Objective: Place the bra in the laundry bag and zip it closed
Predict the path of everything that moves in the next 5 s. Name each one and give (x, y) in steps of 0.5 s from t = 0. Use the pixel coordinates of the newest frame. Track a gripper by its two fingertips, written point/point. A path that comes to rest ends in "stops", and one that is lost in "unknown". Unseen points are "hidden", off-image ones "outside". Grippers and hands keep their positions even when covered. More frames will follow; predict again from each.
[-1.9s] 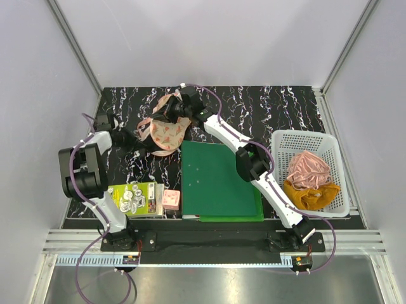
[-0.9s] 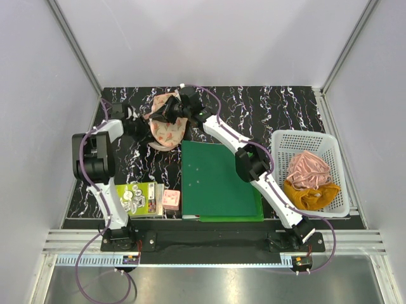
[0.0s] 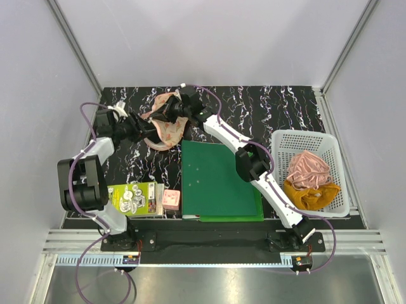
peach patterned laundry bag: (167, 122) (166, 123) (164, 120) (162, 118) (161, 117) (161, 117) (159, 116) (161, 116) (164, 114) (168, 113) (172, 112)
robot's left gripper: (150, 133)/(156, 127) (148, 131)/(155, 125) (150, 123)/(150, 123) (142, 125)/(142, 125) (142, 126)/(142, 126) (142, 126)/(142, 126) (136, 130)/(142, 124) (129, 134)/(138, 129) (151, 145)/(161, 142) (154, 140)/(163, 138) (157, 136)/(160, 135)
robot's right gripper: (151, 117)/(151, 117) (151, 119)/(151, 119) (154, 118)/(156, 120) (174, 113)/(181, 120) (165, 123)/(175, 131) (163, 128)/(172, 136) (157, 130)/(159, 132) (160, 134)/(162, 136) (159, 128)/(160, 131) (159, 131)/(160, 134) (160, 131)/(161, 133)

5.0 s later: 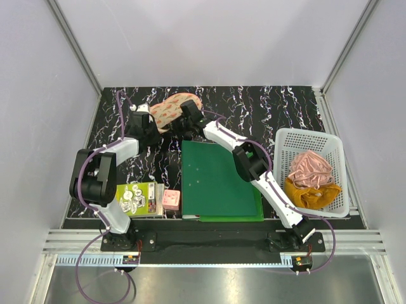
peach patterned laundry bag: (173, 111) (172, 114) (163, 117) (175, 107) (178, 107) (163, 112) (152, 119) (152, 120) (153, 120) (160, 121) (169, 122)
robot's left gripper: (157, 136)/(160, 135) (155, 141)/(155, 141) (151, 147)/(151, 147) (169, 132)/(169, 132) (177, 137)/(177, 137) (153, 139)/(153, 139) (171, 135)/(171, 135) (177, 132)/(177, 132) (166, 135)/(166, 135) (158, 137)/(158, 137) (171, 131)/(171, 131)
robot's right gripper: (160, 131)/(161, 133) (162, 135)/(162, 136) (167, 128)/(169, 131) (174, 124)/(184, 134) (176, 132)/(176, 132) (172, 131)/(172, 131) (175, 122)/(184, 136) (175, 120)/(178, 126) (178, 125)/(178, 125) (182, 118)/(187, 127) (187, 114)/(196, 126)

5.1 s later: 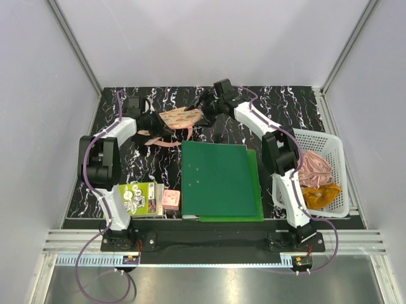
peach patterned laundry bag: (171, 123) (168, 123) (168, 121) (168, 118) (172, 115) (175, 109) (173, 109) (167, 111) (169, 110) (172, 110) (175, 111)
robot's left gripper: (173, 132)/(173, 132) (176, 130)/(176, 130) (173, 136)/(173, 136) (156, 141)/(156, 141) (166, 137)/(166, 137) (171, 130)/(171, 130) (169, 136)/(169, 136) (162, 139)/(162, 139) (172, 135)/(177, 131) (146, 130)/(152, 126) (151, 132)/(156, 133)
robot's right gripper: (186, 112)/(195, 124) (175, 121)/(182, 129) (177, 126)/(177, 126) (180, 120)/(180, 121) (179, 116)/(186, 126) (168, 123)/(174, 131) (171, 127)/(171, 127) (172, 126)/(172, 126) (176, 122)/(176, 122) (177, 123)/(177, 123) (185, 123)/(185, 123)

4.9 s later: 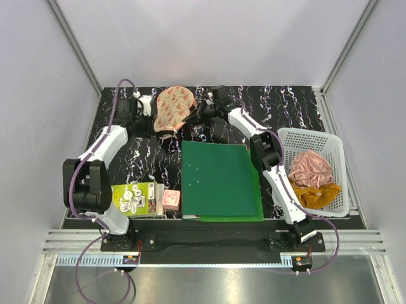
peach patterned laundry bag: (174, 111) (178, 111) (178, 110) (179, 113) (175, 113) (174, 112) (174, 111) (176, 108) (178, 110) (180, 113) (172, 125)
robot's left gripper: (148, 133)/(153, 133) (160, 133)/(164, 135) (165, 129)/(165, 129) (178, 125)/(178, 125) (176, 130)/(179, 131) (170, 131)/(179, 135) (177, 129)/(177, 129) (181, 123)/(181, 123) (183, 123)/(183, 123) (184, 125)/(184, 125) (191, 128)/(191, 128)
robot's right gripper: (183, 123)/(183, 123) (186, 126)/(186, 126) (185, 116)/(187, 121) (199, 109)/(206, 118) (199, 110)/(206, 119) (199, 116)/(205, 124) (193, 122)/(199, 131) (193, 121)/(196, 125) (193, 122)/(196, 126) (194, 124)/(194, 124) (187, 119)/(187, 119)

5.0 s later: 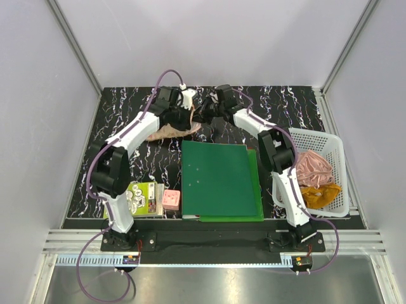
peach patterned laundry bag: (173, 125) (164, 130) (157, 134) (158, 134) (156, 135) (160, 130) (158, 123) (160, 121) (161, 121) (156, 120) (165, 115)
robot's left gripper: (191, 128)/(191, 128) (180, 126)/(180, 126) (177, 130)/(177, 130) (178, 130)/(178, 130) (173, 129)/(181, 131) (156, 152)/(165, 143) (152, 145)/(163, 133) (150, 126)/(156, 125) (138, 115)/(154, 115) (147, 140)/(158, 130) (148, 136)/(158, 126)
robot's right gripper: (187, 119)/(187, 119) (192, 129)/(194, 131) (191, 113)/(196, 118) (183, 123)/(185, 125) (184, 125)/(186, 128) (196, 105)/(200, 111) (191, 110)/(196, 116) (186, 116)/(191, 121) (181, 119)/(188, 125) (175, 124)/(177, 127) (179, 130)/(179, 131)

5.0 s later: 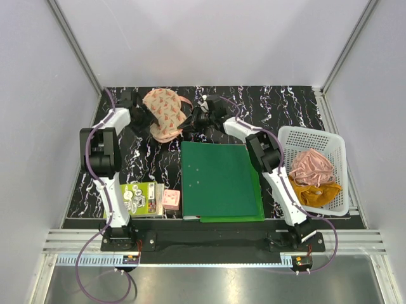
peach patterned laundry bag: (165, 115) (157, 121) (160, 118) (175, 116) (170, 116) (172, 112) (176, 110) (177, 110) (178, 112) (176, 114) (180, 111)
robot's left gripper: (149, 134)/(158, 125) (139, 125)/(153, 118) (146, 155)/(158, 141) (155, 145)/(165, 134) (150, 139)/(157, 135) (161, 132)/(166, 130) (163, 127)/(170, 125) (164, 124)/(168, 122) (158, 126)/(158, 126) (164, 135)/(164, 135) (182, 127)/(182, 127)
robot's right gripper: (178, 130)/(179, 130) (168, 131)/(169, 132) (171, 125)/(172, 126) (178, 132)/(178, 132) (169, 122)/(169, 122) (168, 121)/(168, 121) (168, 120)/(168, 120) (168, 118)/(168, 118) (174, 122)/(174, 122) (190, 122)/(192, 127) (191, 116)/(199, 131)

